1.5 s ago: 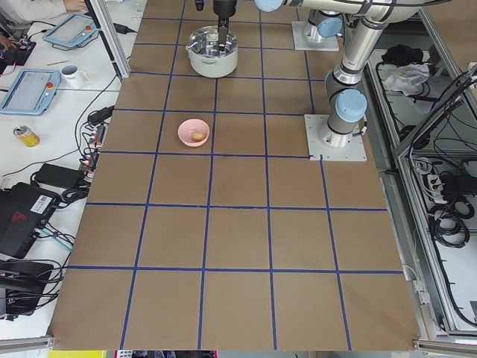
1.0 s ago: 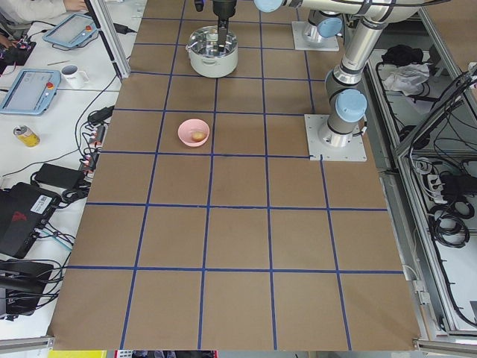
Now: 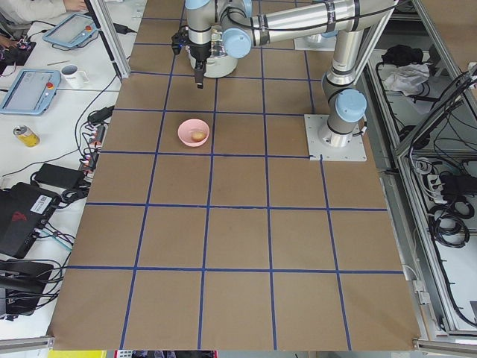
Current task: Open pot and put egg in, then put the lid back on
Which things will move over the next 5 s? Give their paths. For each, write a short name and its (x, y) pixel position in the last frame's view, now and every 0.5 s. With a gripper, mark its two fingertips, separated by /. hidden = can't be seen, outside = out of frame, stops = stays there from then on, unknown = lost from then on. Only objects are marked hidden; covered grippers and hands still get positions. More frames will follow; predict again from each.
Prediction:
brown egg: (198, 136) (198, 136) (198, 136) (198, 136) (198, 136) (199, 136) (199, 136) (199, 136) (199, 135) (198, 135) (195, 118)
robot's left gripper: (200, 91)/(203, 76) (193, 112)/(196, 98) (189, 122)/(193, 108) (191, 129)/(195, 114) (193, 138)/(198, 123) (198, 141)/(202, 126) (201, 143)/(205, 127) (200, 143)/(204, 128) (199, 145)/(202, 131) (199, 143)/(201, 134) (197, 139)/(199, 132)
robot's right gripper: (216, 5)/outside (211, 23)/(212, 13) (212, 36)/(213, 25) (215, 40)/(216, 30) (215, 40)/(216, 33) (213, 41)/(214, 34) (213, 39)/(214, 34) (213, 25)/(214, 20) outside outside outside

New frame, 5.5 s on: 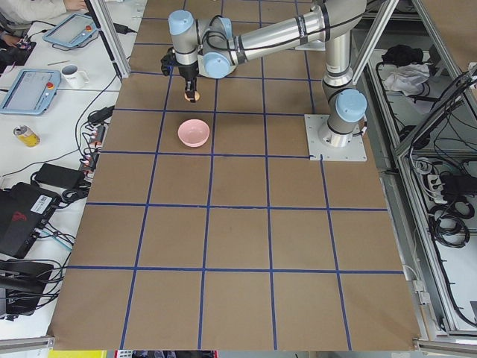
brown egg: (192, 96) (197, 74) (203, 52) (207, 37) (210, 43) (212, 48) (213, 49) (213, 50) (213, 49) (212, 46) (212, 45)
robot's left gripper: (194, 112)/(195, 104) (195, 64)/(196, 56) (205, 40)/(206, 33) (207, 44)/(207, 38) (210, 49)/(210, 43) (213, 52)/(213, 45) (214, 53)/(214, 47) (214, 54)/(214, 44) (213, 40)/(214, 27) (207, 36)/(208, 22) (199, 48)/(200, 33)
robot's right gripper: outside outside outside outside outside outside outside outside outside outside (215, 7)/(215, 2)

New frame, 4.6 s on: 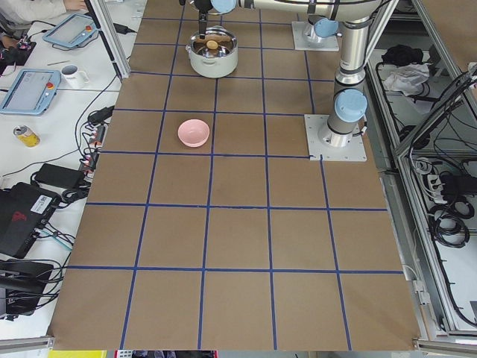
robot's left gripper: (204, 37)/(205, 23) (199, 52)/(199, 36) (201, 57)/(201, 41) (202, 59)/(202, 43) stops
robot's right gripper: outside (216, 12)/(216, 6) (216, 28)/(215, 22) (213, 37)/(213, 31) (213, 40)/(213, 35) stops

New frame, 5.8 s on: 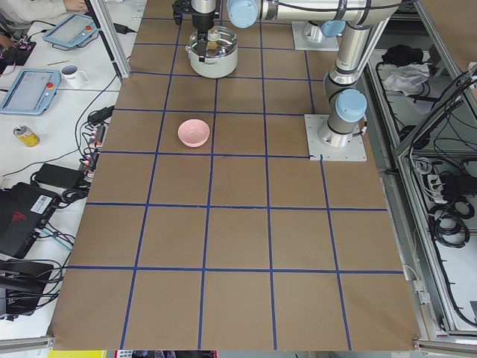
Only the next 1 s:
robot's right gripper: (216, 24)/(217, 13) (220, 0)/outside outside

